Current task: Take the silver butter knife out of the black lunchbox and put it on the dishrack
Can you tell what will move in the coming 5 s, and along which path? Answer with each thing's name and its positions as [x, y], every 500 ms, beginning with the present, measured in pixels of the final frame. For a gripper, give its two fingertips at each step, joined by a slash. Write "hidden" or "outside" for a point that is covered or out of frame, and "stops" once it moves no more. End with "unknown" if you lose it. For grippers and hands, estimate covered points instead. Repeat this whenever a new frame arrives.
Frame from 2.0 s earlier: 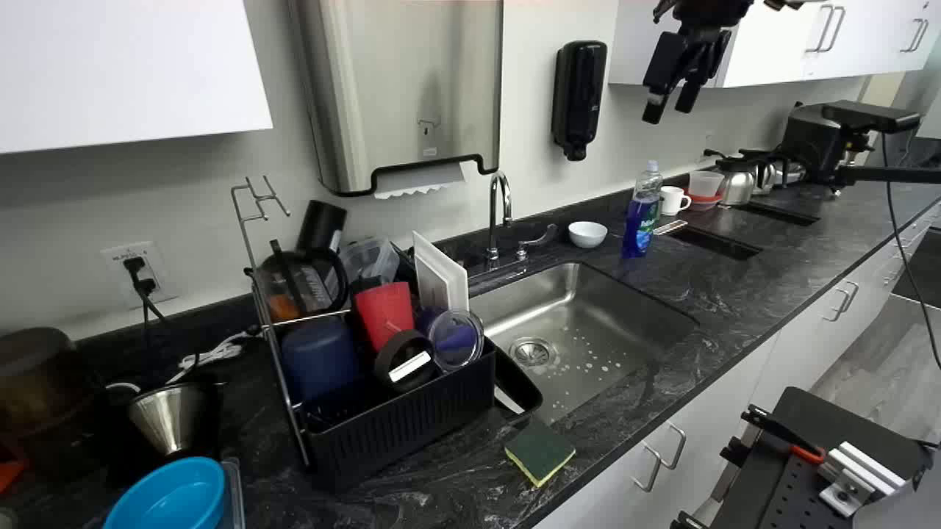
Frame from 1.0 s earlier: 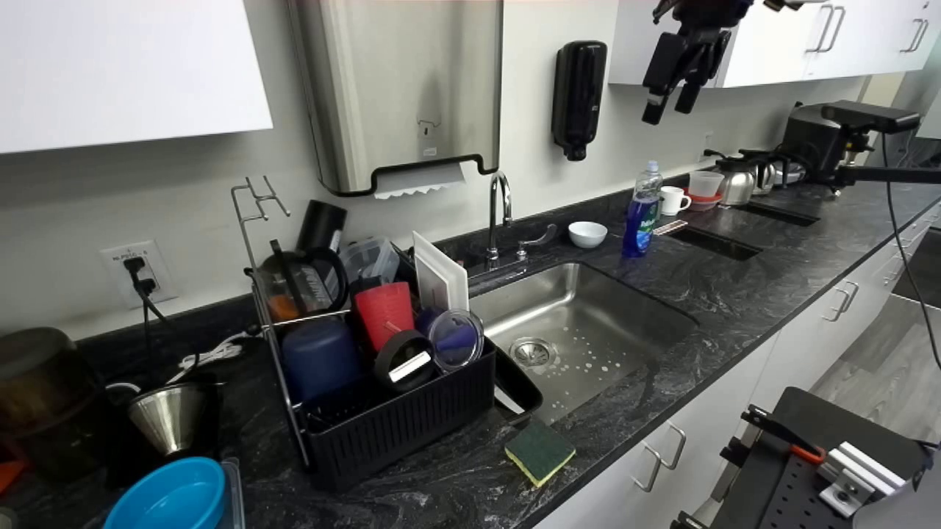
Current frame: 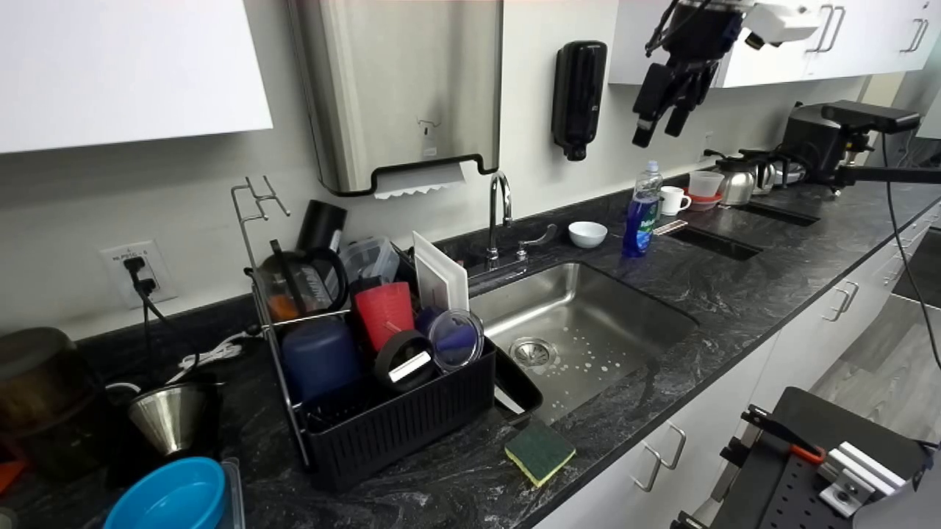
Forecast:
gripper: [669, 133]/[640, 144] [657, 186]/[631, 199] [646, 219]/[620, 232] [628, 255]/[602, 271] [614, 275]/[590, 292] [613, 273]/[588, 291] [612, 295]/[587, 310] [585, 327]/[561, 340] [560, 346]/[538, 360] [545, 358]/[524, 375] [532, 357]/[507, 375]

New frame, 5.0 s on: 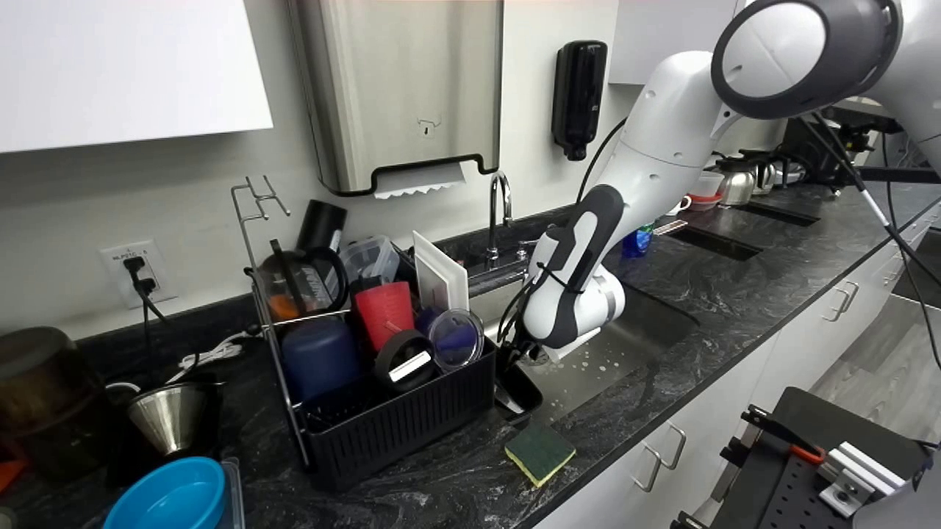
black lunchbox: [494, 386] [494, 386] [494, 386] [494, 386] [499, 384] [510, 380] [518, 376] [525, 371] [530, 366] stops
silver butter knife: [488, 385] [488, 385] [488, 385] [488, 385] [492, 383] [502, 378] [511, 373] [517, 367] [521, 361] stops
gripper: [532, 357]/[507, 375] [534, 355]/[507, 373] [538, 358]/[511, 376] [538, 361]/[511, 379] [544, 356]/[517, 374] [552, 353]/[527, 371] [557, 348]/[532, 366] [561, 342]/[536, 360] [566, 334]/[542, 352] [569, 333]/[545, 350] [562, 328]/[539, 347]

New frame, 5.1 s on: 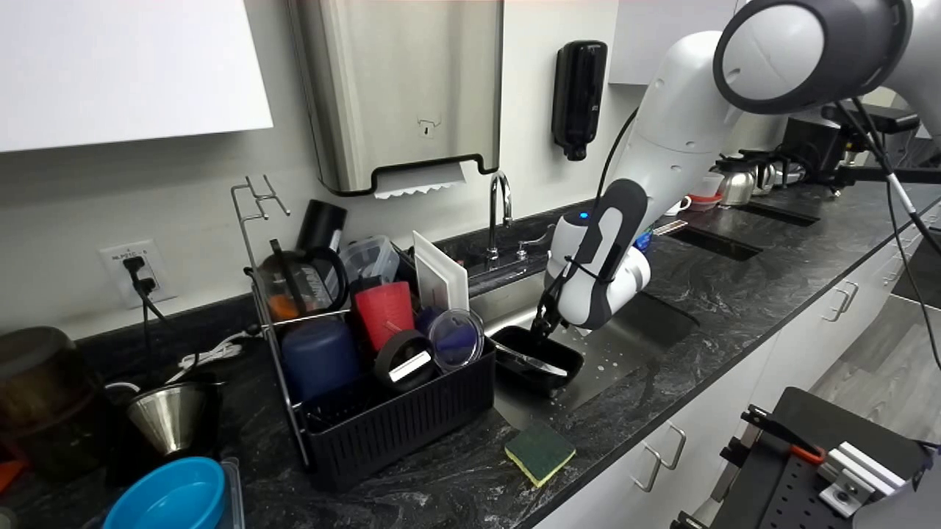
gripper: [563, 326]/[540, 346] [553, 330]/[532, 352] [544, 338]/[529, 361] [547, 336]/[535, 359] [537, 340]/[526, 362] [533, 340]/[521, 362] stops

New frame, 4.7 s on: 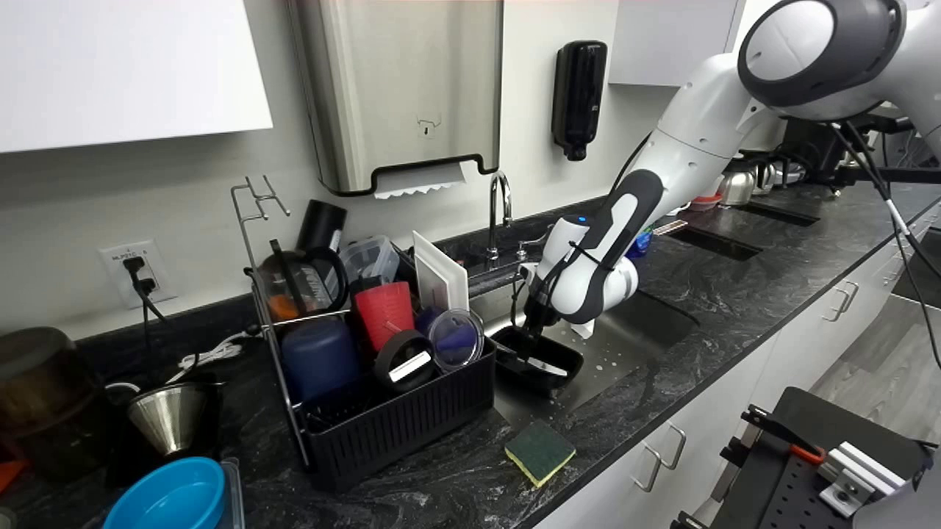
gripper: [527, 341]/[519, 365] [524, 338]/[517, 362] [523, 339]/[515, 363] [520, 338]/[513, 363] [517, 345]/[513, 360] [514, 352]/[514, 353] [514, 347]/[512, 355] [513, 338]/[508, 359] [514, 340]/[509, 365] [512, 345]/[508, 363] [509, 351]/[508, 356]

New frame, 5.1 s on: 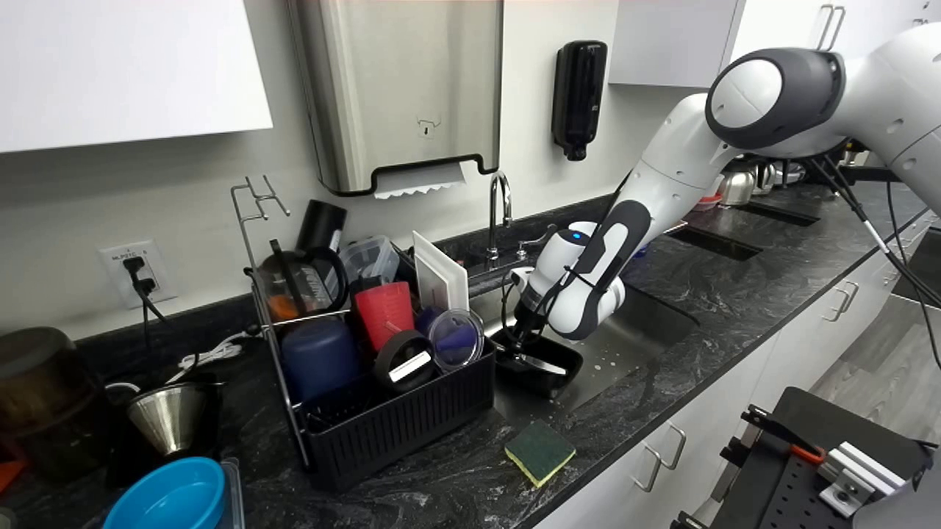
silver butter knife: [522, 357] [521, 354] [520, 350] [519, 347] [522, 344] [521, 344] [522, 342] stops
gripper: [509, 351]/[508, 355] [506, 347]/[505, 351] [501, 341]/[500, 344] [503, 338]/[502, 342] [505, 337]/[505, 341] [505, 336]/[504, 340] [505, 333]/[505, 336] [509, 328]/[508, 332] stops

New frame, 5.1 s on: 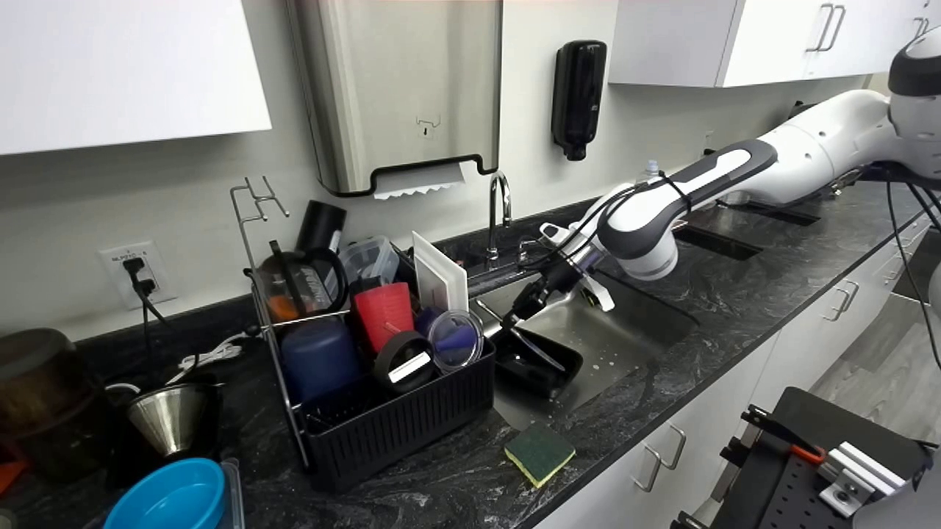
silver butter knife: [519, 335] [518, 331] [517, 327] [517, 324] [521, 322] [522, 316] [518, 303] [513, 290] [507, 281] [497, 270] [479, 267]
gripper: [503, 325]/[504, 327] [499, 319]/[500, 320] [498, 317]/[498, 319] [502, 314]/[504, 316] [507, 315]/[510, 317] [507, 309]/[510, 310] [505, 295]/[509, 296] [497, 280]/[501, 281] [491, 272]/[495, 273] [482, 260]/[486, 261] [460, 257]/[463, 257]

